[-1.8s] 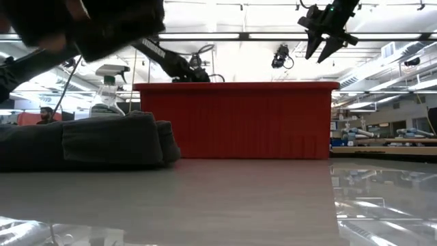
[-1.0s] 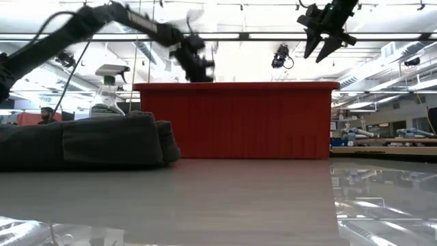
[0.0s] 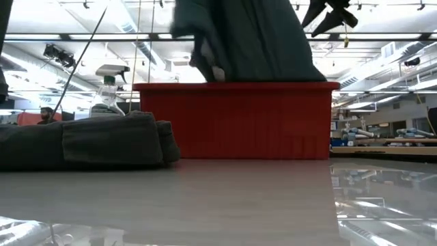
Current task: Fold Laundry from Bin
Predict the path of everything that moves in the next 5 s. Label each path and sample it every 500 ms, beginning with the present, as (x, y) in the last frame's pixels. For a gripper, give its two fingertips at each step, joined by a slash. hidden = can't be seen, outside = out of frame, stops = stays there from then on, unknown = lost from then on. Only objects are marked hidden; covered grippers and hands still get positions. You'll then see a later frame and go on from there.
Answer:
green patterned shirt: (249, 51) (223, 55) (219, 66) (220, 108) (220, 147) (215, 149) (209, 150) (204, 153) (201, 155) (210, 167) (215, 175)
robot's left gripper: outside outside outside outside outside outside outside outside outside outside (168, 13)/(170, 8)
robot's right gripper: (301, 28)/(311, 37) (300, 22)/(312, 35) (305, 10)/(319, 26) (281, 65)/(297, 68) (253, 115)/(268, 112) (256, 165)/(267, 160) (336, 134)/(346, 141) (287, 73)/(299, 77) (258, 136)/(268, 134) (300, 162)/(308, 159) (324, 77)/(331, 79)

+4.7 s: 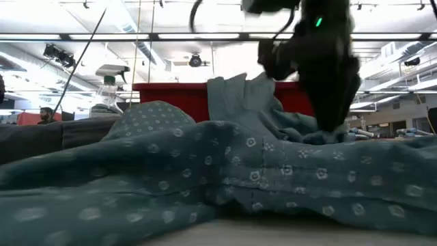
folded dark grey garment: (87, 143) (87, 143) (87, 143) (87, 143) (87, 143) (87, 143) (87, 143) (87, 143) (82, 142) (65, 140) (65, 140)
robot's left gripper: outside (175, 32)/(177, 29) (207, 91)/(210, 88) (206, 100)/(209, 99) (213, 95)/(216, 95) (203, 98)/(206, 98) (204, 97)/(207, 92) (154, 110)/(159, 105) (34, 158)/(33, 157) (14, 137)/(15, 136) (141, 65)/(135, 53)
robot's right gripper: (328, 133)/(335, 133) (319, 69)/(326, 69) (308, 88)/(311, 88) (293, 93)/(296, 93) (283, 112)/(285, 112) (284, 103)/(286, 103) (281, 105)/(281, 105) (300, 114)/(300, 115) (331, 153)/(331, 153) (322, 129)/(323, 130) (384, 85)/(378, 98)

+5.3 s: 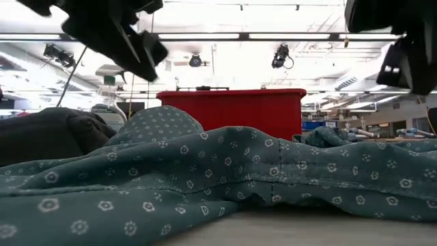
green patterned shirt: (215, 178) (215, 179) (217, 181) (239, 130) (257, 92) (267, 102) (280, 125) (292, 147) (297, 156) stops
robot's left gripper: (157, 82)/(139, 71) (185, 115)/(146, 121) (181, 162)/(164, 167) (162, 92)/(162, 92) outside outside (208, 79)/(209, 79) (197, 102)/(199, 101) (174, 100)/(180, 95) (157, 122)/(162, 114) (160, 164)/(164, 161)
robot's right gripper: (431, 66)/(415, 92) outside outside outside outside outside (349, 67)/(350, 67) (326, 99)/(334, 98) (329, 125)/(336, 129) (383, 150)/(385, 153) (427, 140)/(423, 144)

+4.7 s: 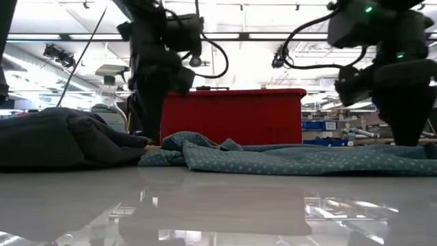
green patterned shirt: (297, 156) (299, 157) (263, 139) (254, 138) (256, 137) (294, 89) (286, 88) (279, 86) (277, 85) (266, 120) (239, 140)
robot's left gripper: (152, 138)/(156, 132) (158, 166)/(160, 165) (196, 68)/(196, 67) (158, 66)/(158, 66) (160, 64)/(160, 64) (160, 9)/(160, 9) (168, 12)/(168, 12) (179, 6)/(179, 6) (157, 17)/(156, 16) (92, 42)/(91, 39) (44, 27)/outside
robot's right gripper: (409, 156)/(409, 159) outside outside outside outside outside outside outside outside outside outside

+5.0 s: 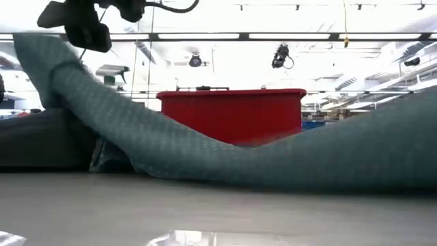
green patterned shirt: (239, 140) (232, 154) (226, 152) (223, 150) (230, 150) (236, 149) (236, 149) (236, 149) (236, 149) (197, 128) (179, 128)
robot's left gripper: (44, 27)/outside (149, 60)/(150, 43) (197, 130)/(200, 123) (203, 152)/(208, 148) (205, 118)/(208, 114) (153, 88)/(158, 81) (62, 89)/(56, 77) (75, 103)/(50, 101) (82, 119)/(64, 121) (82, 44)/(81, 43) outside
robot's right gripper: outside outside (368, 151)/(373, 152) (361, 158)/(362, 158) (347, 139)/(349, 139) (341, 123)/(342, 124) (330, 80)/(330, 80) (354, 64)/(355, 75) (399, 81)/(402, 94) outside outside

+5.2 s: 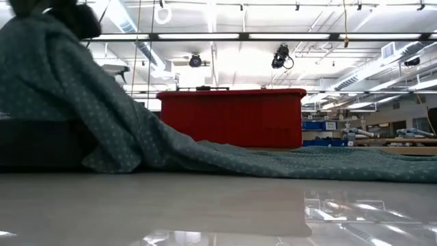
green patterned shirt: (178, 133) (205, 113) (221, 105) (234, 120) (253, 144) (255, 148) (253, 150) (253, 152) (263, 157) (263, 157) (270, 159)
robot's left gripper: (23, 22)/(22, 22) outside outside (136, 32)/(136, 32) (150, 90)/(150, 90) (144, 114)/(145, 113) (163, 105)/(165, 100) (205, 142)/(209, 139) (239, 151)/(243, 147) (218, 137)/(222, 134) (206, 159)/(209, 158)

